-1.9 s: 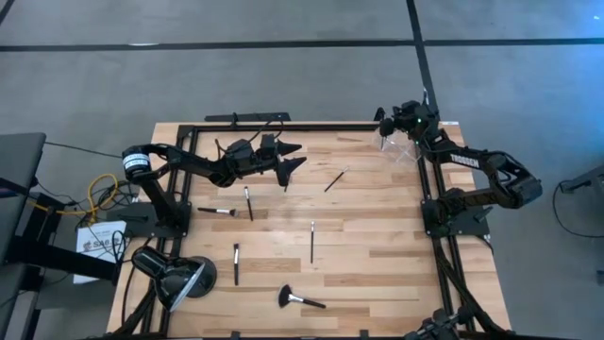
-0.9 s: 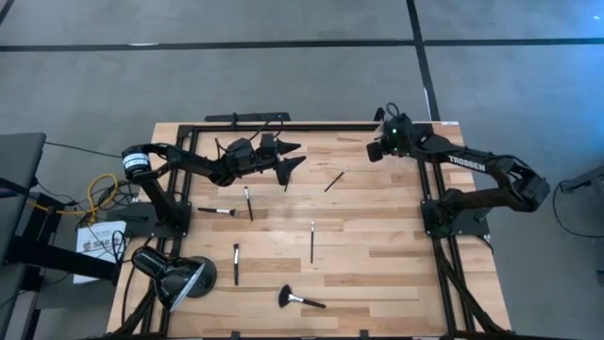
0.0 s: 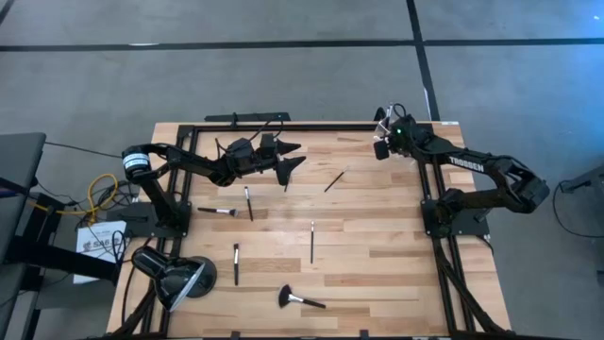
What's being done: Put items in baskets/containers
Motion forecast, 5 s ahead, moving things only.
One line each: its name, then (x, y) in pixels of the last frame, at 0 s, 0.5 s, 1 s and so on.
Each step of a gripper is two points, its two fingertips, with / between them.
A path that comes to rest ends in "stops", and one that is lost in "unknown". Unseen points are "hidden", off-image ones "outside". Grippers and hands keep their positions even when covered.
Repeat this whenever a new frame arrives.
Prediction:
robot's left gripper: (301, 147)/(306, 158) (301, 147)/(306, 158) (297, 147)/(302, 156) (280, 144)/(286, 152) (258, 178)/(262, 186) (230, 194)/(232, 204) (224, 204)/(225, 213) (220, 208)/(220, 219) (221, 206)/(222, 216) (222, 210)/(222, 212) (231, 206)/(231, 206)
robot's right gripper: (391, 140)/(391, 140) (386, 141)/(386, 141) (380, 140)/(380, 140) (366, 138)/(366, 138) (358, 139)/(358, 139) (356, 149)/(356, 149) (360, 161)/(360, 161) (357, 169)/(357, 169) stops

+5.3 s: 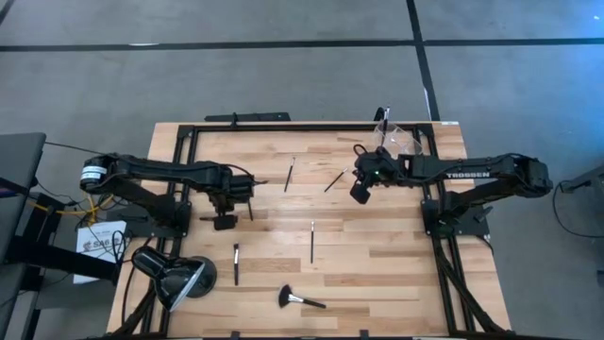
wide-tipped makeup brush: (221, 218) (221, 218) (221, 218) (222, 217) (234, 210) (287, 186) (310, 192) (310, 195) stops
robot's left gripper: (228, 208)/(228, 208) (228, 212)/(228, 221) (228, 214)/(228, 222) (228, 216)/(228, 218) (243, 206)/(243, 209) (290, 182)/(290, 185) (311, 187)/(311, 191) (314, 190)/(313, 193) (313, 195)/(313, 198) stops
robot's right gripper: (353, 173)/(353, 173) (352, 176)/(352, 176) (352, 177)/(352, 177) (352, 179)/(352, 179) (351, 178)/(351, 178) (327, 189)/(327, 189) (324, 197)/(324, 189) (324, 199)/(324, 186) (313, 202)/(314, 189) (315, 209)/(313, 197) (311, 208)/(309, 195)

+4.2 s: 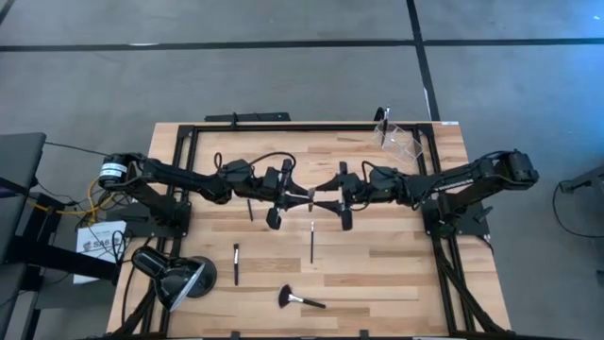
wide-tipped makeup brush: (311, 199) (311, 199) (311, 199) (311, 198) (313, 194) (328, 171) (376, 131) (400, 125) (402, 130) (401, 135) (398, 138)
robot's left gripper: (313, 195)/(313, 199) (314, 195)/(313, 198) (314, 195)/(313, 198) (314, 195)/(313, 198) (314, 192)/(313, 199) (302, 176)/(301, 190) (290, 157)/(293, 169) (284, 138)/(287, 148) stops
robot's right gripper: (314, 204)/(313, 191) (314, 207)/(313, 194) (306, 206)/(305, 193) (305, 201)/(305, 197) (305, 196)/(305, 194) (322, 173)/(323, 171) (372, 124)/(374, 123) (397, 120)/(400, 120) (404, 127)/(406, 127) (402, 131)/(404, 131) (400, 136)/(403, 136)

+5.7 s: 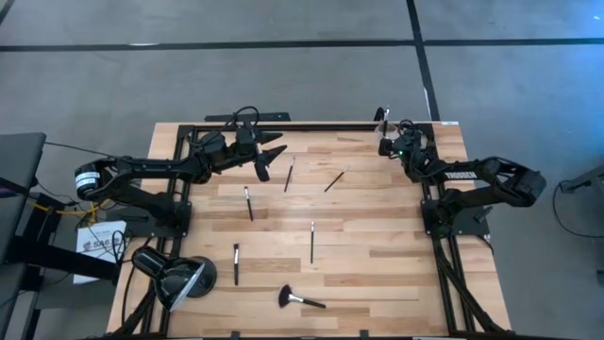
robot's left gripper: (283, 135)/(287, 146) (283, 137)/(287, 147) (278, 136)/(283, 145) (276, 141)/(281, 149) (277, 145)/(283, 153) (288, 154)/(294, 159) (286, 154)/(293, 161) (287, 160)/(294, 167) (282, 153)/(288, 159) (283, 157)/(290, 163) (286, 162)/(293, 169)
robot's right gripper: (401, 136)/(404, 136) (401, 136)/(404, 136) (398, 135)/(407, 135) (393, 125)/(404, 124) (373, 126)/(381, 122) (359, 133)/(365, 128) (357, 134)/(364, 129) (357, 134)/(363, 129) (356, 135)/(362, 131) (360, 143)/(365, 138) (359, 158)/(364, 152)

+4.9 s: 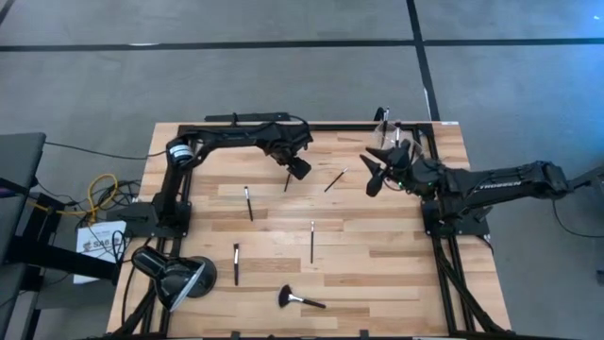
thin black makeup brush: (290, 175) (288, 174) (280, 173) (277, 171) (277, 171) (288, 163) (299, 156) (321, 163) (315, 174) (309, 177) (310, 172)
robot's left gripper: (286, 161)/(293, 168) (284, 163)/(291, 170) (281, 165)/(282, 168) (281, 168)/(282, 169) (280, 168)/(282, 171) (282, 167)/(282, 167) (307, 151)/(307, 151) (329, 160)/(329, 161) (316, 171)/(316, 171) (308, 174)/(307, 175) (308, 173)/(307, 174)
robot's right gripper: (360, 155)/(365, 149) (358, 163)/(363, 157) (358, 170)/(362, 163) (358, 170)/(362, 164) (358, 170)/(362, 164) (358, 171)/(362, 165) (360, 172)/(364, 166) (355, 179)/(358, 172) (327, 183)/(330, 174) (310, 181)/(312, 171) (304, 176)/(305, 168)

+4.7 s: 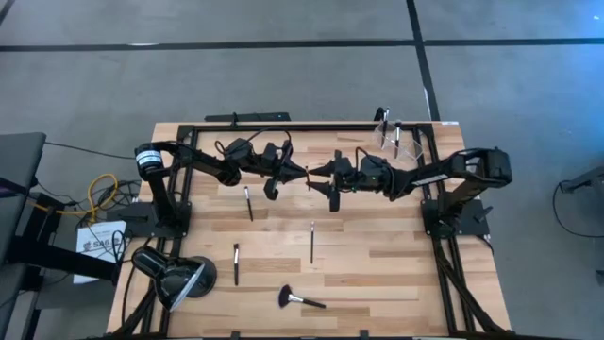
thin black makeup brush: (308, 178) (312, 168) (316, 159) (340, 142) (385, 118) (390, 118) (388, 121) (386, 124) stops
robot's left gripper: (308, 174)/(307, 174) (308, 172)/(307, 173) (308, 163)/(308, 167) (293, 143)/(294, 153) (293, 142)/(295, 152) (293, 142)/(295, 152) (294, 142)/(295, 152) (294, 142)/(295, 152) (294, 143)/(295, 152) (294, 143)/(296, 152) (297, 146)/(300, 155)
robot's right gripper: (306, 182)/(307, 172) (305, 174)/(306, 168) (307, 162)/(307, 162) (338, 135)/(338, 135) (382, 114)/(383, 114) (389, 115)/(390, 115) (383, 120)/(384, 119) (382, 124)/(385, 124) (376, 120)/(379, 120) (358, 130)/(360, 129) (341, 149)/(343, 147)

